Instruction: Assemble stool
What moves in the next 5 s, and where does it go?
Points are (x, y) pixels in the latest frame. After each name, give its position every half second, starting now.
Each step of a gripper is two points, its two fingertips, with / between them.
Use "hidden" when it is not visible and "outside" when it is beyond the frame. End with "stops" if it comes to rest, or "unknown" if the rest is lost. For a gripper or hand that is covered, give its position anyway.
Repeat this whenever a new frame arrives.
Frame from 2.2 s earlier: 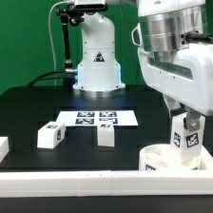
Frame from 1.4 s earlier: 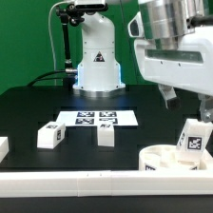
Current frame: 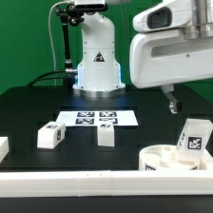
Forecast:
white stool leg: (194, 142) (194, 142) (194, 142) (194, 142) (194, 142) (193, 142) (192, 141) (193, 142) (193, 143) (191, 144) (187, 143)
gripper: (183, 112)/outside (187, 115)/outside (196, 122)/(208, 112) (202, 127)/(197, 118) (198, 134)/(193, 123) (195, 132)/(192, 126) (192, 132)/(194, 126) (188, 134)/(198, 128) (184, 134)/(202, 129) (179, 134)/(201, 131) (175, 132)/(198, 131)

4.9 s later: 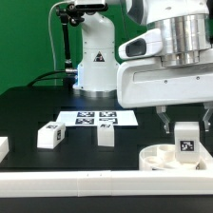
white stool leg: (187, 143) (184, 143) (184, 143) (188, 142) (181, 142) stops
gripper: (176, 133)/(199, 131) (175, 131)/(195, 132) (179, 130)/(192, 133) (187, 128)/(193, 133) (192, 127)/(194, 133) (183, 118)/(198, 125) (172, 117)/(205, 120) (166, 117)/(208, 114) (166, 120)/(206, 113) (167, 122)/(201, 112) (177, 128)/(195, 117)

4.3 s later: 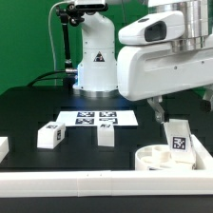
white stool leg: (179, 142) (179, 142) (179, 142) (180, 142) (182, 142) (187, 142) (189, 142) (190, 142) (195, 143) (196, 143) (197, 144)
round white stool seat: (165, 162) (165, 162) (165, 162) (165, 162) (166, 162) (168, 162) (170, 162) (170, 162) (170, 162) (170, 162) (169, 160)
gripper: (167, 121)/(203, 113) (173, 126)/(197, 115) (178, 133)/(190, 121) (179, 132)/(187, 124) (177, 131)/(190, 125) (178, 131)/(198, 128) (178, 130)/(200, 128) (179, 129)/(201, 130) (186, 128)/(202, 131) (191, 127)/(200, 132) (195, 126)/(198, 132)

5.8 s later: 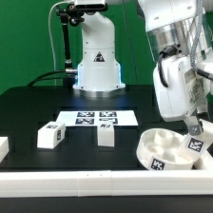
white stool leg: (196, 144) (192, 142) (188, 140) stops
round white stool seat: (166, 152) (165, 155) (165, 158) stops
gripper: (203, 125)/(198, 133) (202, 109)/(204, 119) (190, 100)/(203, 105) (183, 101)/(202, 105) (149, 101)/(177, 100) (138, 102)/(171, 101) (117, 108)/(150, 106) (108, 114)/(142, 115) (102, 115)/(136, 117) (87, 118)/(121, 119) (85, 120)/(119, 120)

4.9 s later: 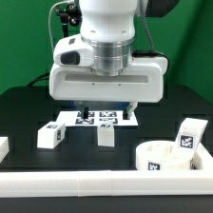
white stool leg: (106, 133) (106, 133) (106, 133) (106, 133) (106, 133) (106, 133) (106, 133) (106, 133) (107, 133) (108, 131) (115, 120)
gripper: (87, 118)/(121, 119) (85, 124)/(118, 122) (85, 127)/(118, 125) (85, 128)/(118, 127) (90, 130)/(122, 131) (90, 129)/(122, 130) (89, 131)/(121, 131) (90, 137)/(121, 138) (94, 137)/(119, 138) (100, 137)/(115, 138) (111, 116)/(127, 116)

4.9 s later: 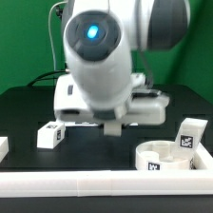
white stool leg: (112, 123) (124, 105) (131, 98) (136, 97) (139, 102) (142, 108) (146, 115) (147, 118) (150, 120) (149, 123) (150, 126)
gripper: (105, 126)/(121, 126) (115, 108)/(132, 108) (120, 105)/(138, 105) (126, 100)/(146, 99) (127, 101)/(148, 100) (130, 105)/(151, 104) (136, 112)/(156, 112) (139, 114)/(159, 114) (137, 116)/(157, 117) (141, 116)/(160, 117) (143, 120)/(162, 120)

